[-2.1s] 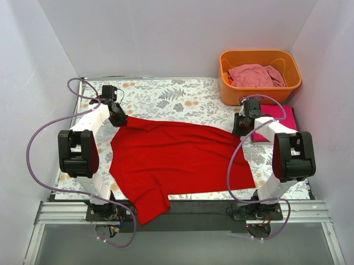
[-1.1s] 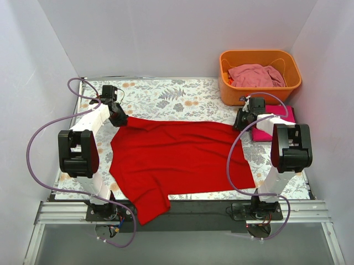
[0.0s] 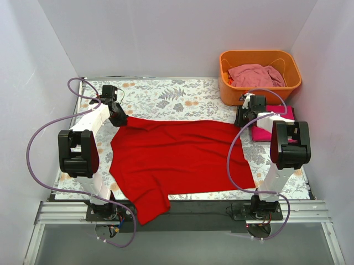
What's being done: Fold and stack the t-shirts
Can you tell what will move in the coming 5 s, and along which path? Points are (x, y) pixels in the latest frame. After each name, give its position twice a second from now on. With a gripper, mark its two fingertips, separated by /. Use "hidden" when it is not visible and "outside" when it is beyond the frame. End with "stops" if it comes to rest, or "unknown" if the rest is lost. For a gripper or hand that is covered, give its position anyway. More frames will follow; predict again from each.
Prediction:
robot's left gripper: (128, 123)/(128, 123) (128, 123)/(128, 123) (127, 107)/(127, 107) (127, 91)/(127, 91) (125, 98)/(125, 98) (120, 110)/(120, 110) (122, 116)/(122, 116) (122, 128)/(122, 128) (125, 138)/(125, 138) (127, 138)/(127, 138) (131, 148)/(131, 148)
robot's right gripper: (235, 124)/(241, 124) (236, 124)/(240, 124) (238, 116)/(238, 116) (242, 99)/(242, 99) (242, 107)/(242, 107) (244, 113)/(244, 113) (248, 112)/(248, 112) (247, 126)/(247, 126) (245, 133)/(246, 133) (238, 128)/(246, 129) (237, 130)/(247, 132)

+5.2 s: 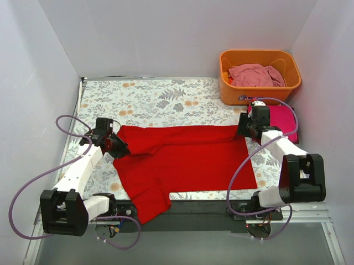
robot's left gripper: (131, 150)/(131, 150) (131, 151)/(131, 151) (131, 152)/(131, 152) (130, 150)/(130, 150) (135, 156)/(135, 156) (139, 157)/(139, 157) (140, 164)/(141, 162) (129, 152)/(130, 142) (140, 155)/(144, 147) (150, 160)/(158, 153) (149, 161)/(153, 157)
robot's right gripper: (238, 130)/(249, 132) (242, 125)/(254, 128) (235, 134)/(242, 136) (237, 137)/(242, 138) (227, 127)/(234, 128) (198, 135)/(205, 133) (206, 131)/(213, 130) (201, 136)/(207, 134) (179, 148)/(183, 147) stops

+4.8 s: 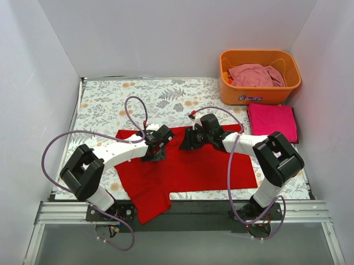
robot's left gripper: (151, 161)/(158, 155) (149, 157)/(152, 154) (141, 150)/(145, 146) (139, 147)/(143, 144) (141, 149)/(144, 145) (142, 149)/(145, 145) (143, 149)/(146, 145) (138, 149)/(141, 146) (130, 147)/(136, 138) (127, 150)/(132, 141) (130, 159)/(135, 150)
robot's right gripper: (179, 147)/(185, 146) (176, 149)/(181, 147) (164, 149)/(168, 147) (157, 151)/(161, 149) (153, 150)/(158, 148) (152, 149)/(158, 150) (151, 150)/(156, 151) (154, 150)/(154, 150) (153, 150)/(153, 150) (158, 157)/(158, 157) (164, 157)/(164, 157)

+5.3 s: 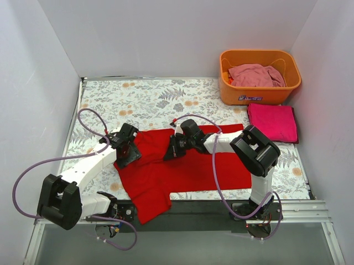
robot's left gripper: (131, 165)/(135, 156) (135, 164)/(138, 155) (139, 162)/(140, 158) (140, 164)/(141, 162) (140, 168)/(142, 162) (142, 169)/(145, 160) (147, 164)/(147, 164) (144, 165)/(144, 164) (134, 158)/(137, 145) (122, 140)/(125, 132) (124, 136)/(125, 133)
robot's right gripper: (164, 158)/(164, 158) (164, 158)/(164, 158) (164, 158)/(164, 158) (165, 157)/(165, 157) (167, 156)/(167, 156) (167, 157)/(167, 157) (167, 157)/(167, 157) (169, 157)/(169, 157) (180, 145)/(185, 144) (228, 124)/(234, 125) (236, 128)/(241, 130)

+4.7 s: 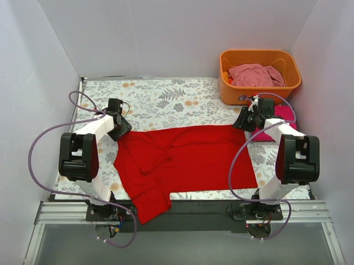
red t-shirt: (179, 163) (178, 161) (176, 158) stops
robot's left gripper: (124, 138)/(126, 130) (122, 133)/(122, 133) (118, 124)/(119, 123) (115, 120)/(118, 112) (133, 151)/(135, 142) (138, 159)/(140, 149) (141, 157)/(143, 148) (144, 156)/(144, 151) (143, 157)/(143, 155) (140, 158)/(140, 158) (135, 160)/(137, 151)
robot's right gripper: (233, 126)/(238, 127) (237, 128)/(242, 130) (238, 126)/(243, 129) (239, 122)/(244, 124) (212, 134)/(216, 135) (179, 147)/(183, 147) (167, 145)/(170, 145) (165, 144)/(169, 145) (163, 146)/(165, 146) (165, 145)/(165, 145) (171, 144)/(174, 144)

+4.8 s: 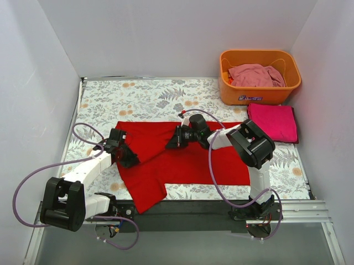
red t-shirt: (176, 157) (176, 154) (177, 152) (177, 150) stops
robot's left gripper: (139, 161)/(139, 160) (126, 140)/(127, 133) (126, 130)/(126, 129) (124, 121)/(125, 120) (123, 119)/(125, 110) (122, 145)/(125, 136) (120, 157)/(123, 148) (122, 169)/(124, 161) (124, 171)/(125, 167) (126, 168)/(126, 168) (126, 168)/(126, 168)
robot's right gripper: (166, 146)/(166, 146) (189, 127)/(194, 127) (230, 126)/(234, 128) (235, 121)/(240, 123) (236, 120)/(241, 122) (232, 128)/(236, 130) (233, 126)/(239, 127) (227, 143)/(233, 143) (228, 146)/(235, 146) (228, 150)/(243, 153) (241, 165)/(252, 169)

